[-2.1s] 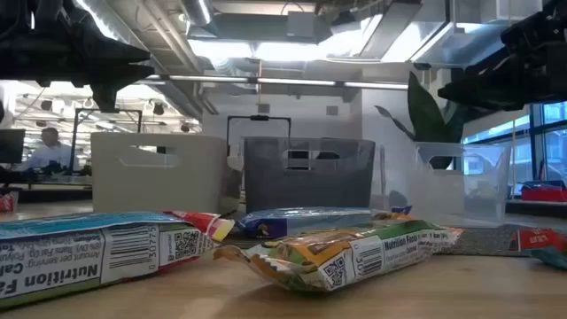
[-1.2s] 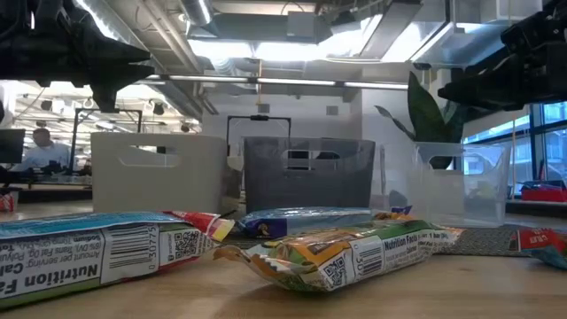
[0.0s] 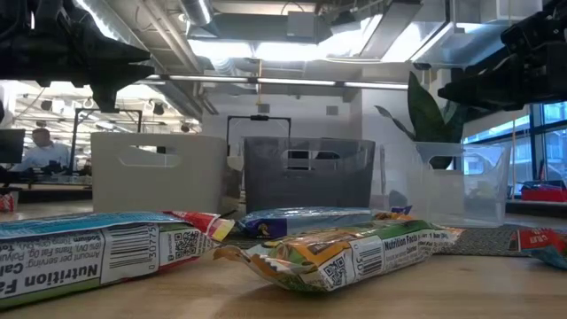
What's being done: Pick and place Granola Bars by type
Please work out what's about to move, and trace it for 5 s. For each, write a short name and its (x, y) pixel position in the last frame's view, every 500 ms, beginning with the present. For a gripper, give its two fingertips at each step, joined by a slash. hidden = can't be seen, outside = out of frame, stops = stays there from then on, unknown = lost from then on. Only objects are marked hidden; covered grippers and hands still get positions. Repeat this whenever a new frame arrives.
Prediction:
robot's left gripper: (155, 72)/(151, 59) (155, 72)/(151, 60) (155, 72)/(151, 60) (155, 72)/(151, 59) (155, 72)/(151, 60) (155, 71)/(151, 61) (155, 71)/(151, 61) (155, 71)/(151, 61) (156, 74)/(153, 64) (157, 77)/(155, 68) (157, 79)/(156, 71)
robot's right gripper: (444, 89)/(438, 93) (444, 89)/(438, 93) (444, 89)/(438, 93) (444, 89)/(438, 93) (444, 88)/(438, 94) (449, 78)/(440, 91) outside/(470, 3) outside/(457, 15) outside outside/(419, 24) (546, 49)/(552, 71)

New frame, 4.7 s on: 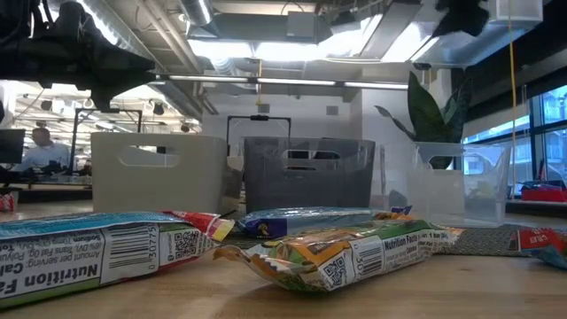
green and white granola bar: hidden hidden hidden hidden hidden hidden hidden (512, 90) (479, 125) (447, 160) (427, 185)
robot's right gripper: (440, 12)/(437, 39) outside outside outside outside outside outside (458, 75)/(458, 74) (397, 114)/(401, 110) (394, 158)/(400, 154) (396, 173)/(404, 167)

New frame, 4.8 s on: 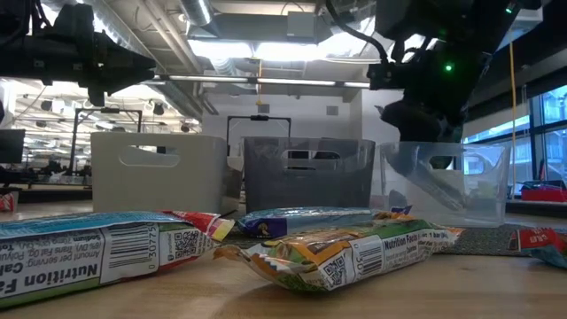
green and white granola bar: (427, 182) (426, 190) (425, 198) (424, 206) stops
robot's left gripper: (156, 75)/(157, 67) (156, 75)/(157, 67) (156, 75)/(156, 64) (157, 71)/(154, 48) (179, 43)/(178, 25) (75, 100)/(81, 100) (0, 150)/(11, 157) outside/(5, 167) outside (16, 181)/(9, 187) outside
robot's right gripper: (398, 172)/(404, 168) (417, 151)/(422, 142) (478, 75)/(474, 86) (474, 61)/(463, 75) (469, 82)/(461, 91) stops

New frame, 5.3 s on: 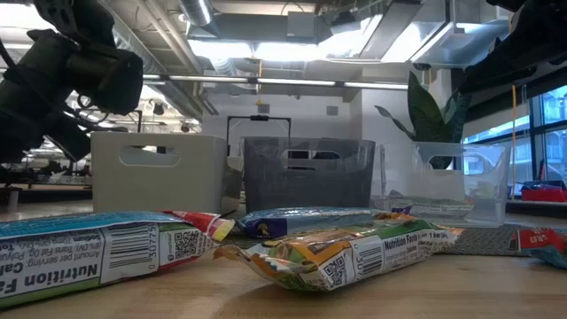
red-ended granola bar: hidden (2, 201) (18, 210) (14, 207) (10, 204) (6, 198) (5, 198) (12, 185) (90, 133) (163, 96) (192, 122)
robot's left gripper: outside outside (3, 216)/outside outside outside outside outside outside (93, 127)/(93, 123) (186, 74)/(189, 68) (199, 124)/(203, 120)

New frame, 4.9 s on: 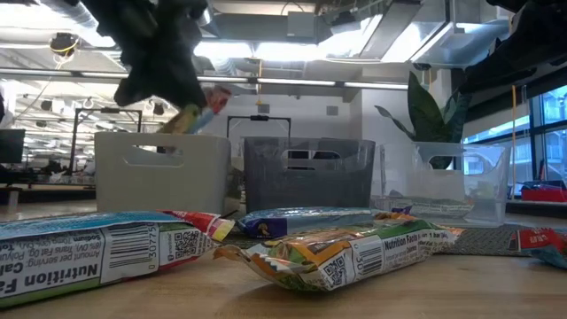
red-ended granola bar: (192, 119) (190, 137) hidden hidden hidden hidden hidden hidden hidden hidden hidden
robot's left gripper: (199, 115)/(203, 110) (202, 132)/(206, 128) (201, 133)/(207, 127) (199, 133)/(205, 127) (214, 106)/(215, 100) (197, 20)/(190, 7) (185, 22)/(178, 10) (185, 23)/(177, 10) (181, 19)/(173, 5) stops
robot's right gripper: (469, 81)/(461, 91) (470, 82)/(462, 91) (470, 81)/(462, 91) (468, 85)/(461, 94) (458, 59)/(446, 68) outside (328, 31)/(317, 39) (304, 124)/(299, 127) (308, 165)/(300, 161) (330, 202)/(323, 194) (336, 219)/(328, 208)

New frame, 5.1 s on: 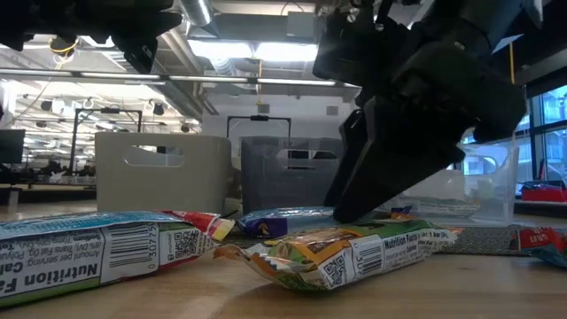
blue and purple granola bar: (319, 222) (318, 221) (318, 221) (318, 220) (316, 217) (315, 216) (313, 214) (306, 192) (325, 108) (324, 123) (323, 139)
dark gray plastic bin: (305, 179) (299, 179) (299, 179) (299, 179) (298, 179) (296, 179) stops
robot's left gripper: (181, 19)/(173, 5) (181, 24)/(172, 10) (181, 24)/(172, 10) (181, 24)/(172, 10) (181, 24)/(172, 10) (181, 24)/(172, 11) (180, 25)/(172, 11) (180, 25)/(172, 11) (180, 26)/(172, 13) stops
robot's right gripper: (336, 219)/(327, 210) (337, 226)/(325, 216) (339, 227)/(329, 219) (338, 226)/(330, 220) (337, 226)/(331, 221) (330, 217)/(324, 213) (332, 216)/(325, 212) (335, 189)/(328, 188) (352, 99)/(344, 102) (316, 91)/(322, 92) (306, 155)/(313, 155)

